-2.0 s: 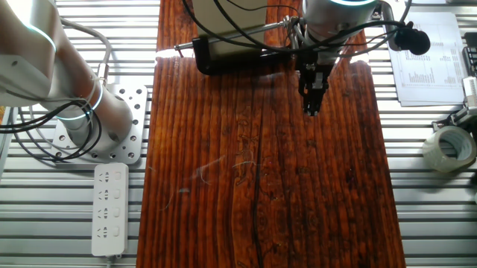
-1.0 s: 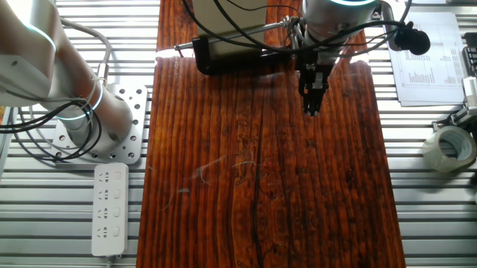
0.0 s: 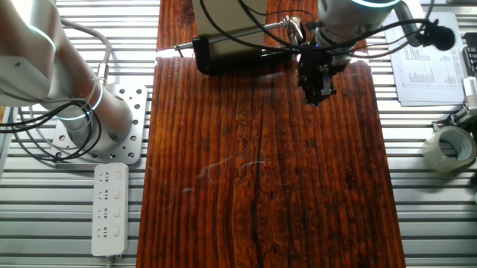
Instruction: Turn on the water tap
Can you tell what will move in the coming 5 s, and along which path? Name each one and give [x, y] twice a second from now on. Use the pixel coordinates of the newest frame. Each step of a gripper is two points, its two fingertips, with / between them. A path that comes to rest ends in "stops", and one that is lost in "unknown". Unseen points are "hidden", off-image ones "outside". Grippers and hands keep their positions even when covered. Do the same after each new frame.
gripper: [300, 83]/[307, 106] [303, 94]/[303, 96] [302, 95]/[302, 95] [303, 95]/[303, 95] [302, 95]/[302, 95] [303, 95]/[303, 95] [302, 95]/[302, 95] [303, 95]/[303, 95] [290, 77]/[290, 77] [282, 62]/[282, 62] [281, 62]/[281, 62]

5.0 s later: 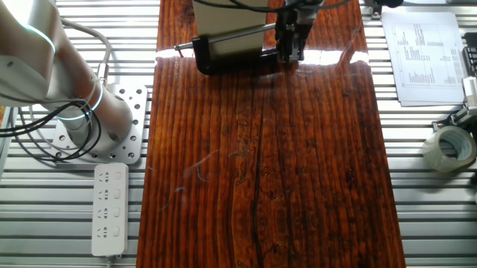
gripper: [281, 62]/[281, 62] [280, 57]/[280, 57] [281, 46]/[281, 46] [285, 45]/[285, 45] [291, 50]/[291, 50] stops

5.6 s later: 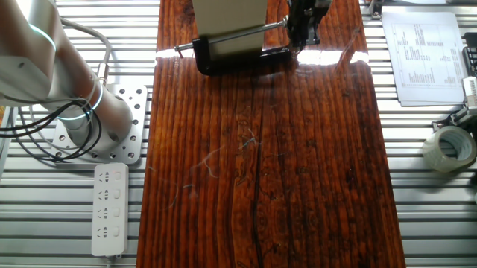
gripper: [292, 51]/[292, 51] [296, 48]/[296, 48] [299, 45]/[299, 45] [302, 43]/[302, 43] [305, 41]/[305, 41] [308, 38]/[308, 38] [309, 37]/[309, 37] [311, 35]/[311, 35] [309, 39]/[309, 39] stops

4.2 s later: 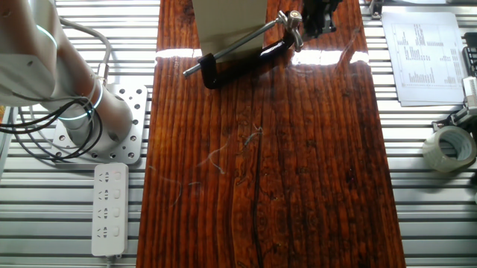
gripper: [305, 42]/[305, 42] [305, 42]/[305, 42] [309, 39]/[309, 39] [312, 36]/[312, 36] [314, 34]/[314, 34] [318, 29]/[318, 29] [320, 31]/[320, 31] [321, 37]/[321, 37] [321, 38]/[321, 38] [319, 34]/[319, 34] [317, 34]/[317, 34]

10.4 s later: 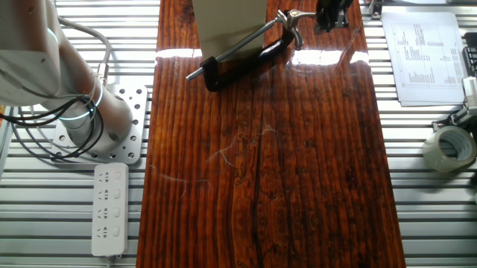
gripper: [316, 36]/[316, 36] [315, 29]/[315, 29] [312, 30]/[312, 30] [313, 28]/[313, 28] [312, 28]/[312, 28] [311, 26]/[311, 26] [310, 23]/[310, 23] [310, 20]/[310, 20] [308, 17]/[308, 17] [307, 14]/[307, 14] [306, 12]/[306, 12]

